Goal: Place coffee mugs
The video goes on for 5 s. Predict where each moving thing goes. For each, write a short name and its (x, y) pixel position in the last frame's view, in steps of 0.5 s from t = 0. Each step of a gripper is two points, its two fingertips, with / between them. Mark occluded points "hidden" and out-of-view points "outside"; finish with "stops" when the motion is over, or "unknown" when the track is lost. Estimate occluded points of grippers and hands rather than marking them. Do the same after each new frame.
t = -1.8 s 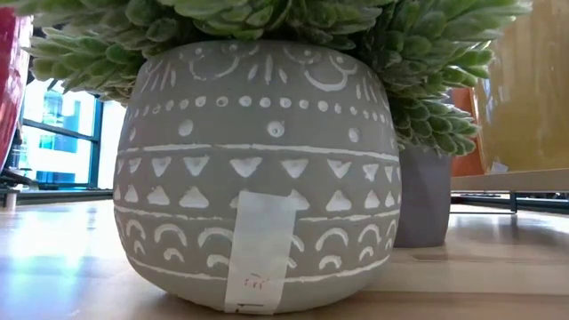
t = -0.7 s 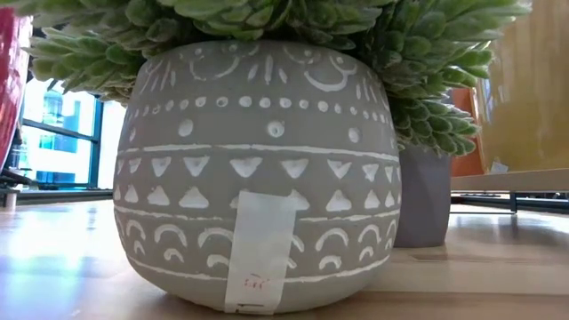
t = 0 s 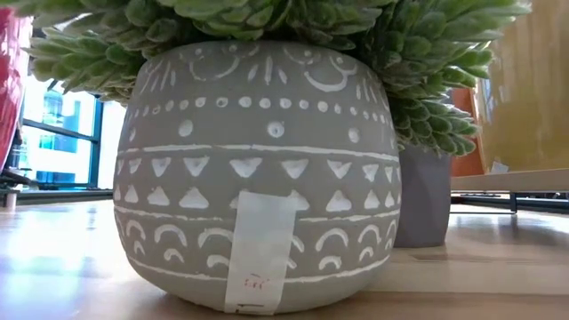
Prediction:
red mug: (9, 87) (9, 87) (9, 87) (9, 87) (9, 87) (9, 87) (9, 87) (9, 87) (11, 94) (14, 104) (18, 100)
black robot gripper: outside outside outside outside outside outside outside (23, 112)/(0, 89) (50, 140)/(4, 124) (31, 175)/(0, 157) (27, 126)/(0, 113)

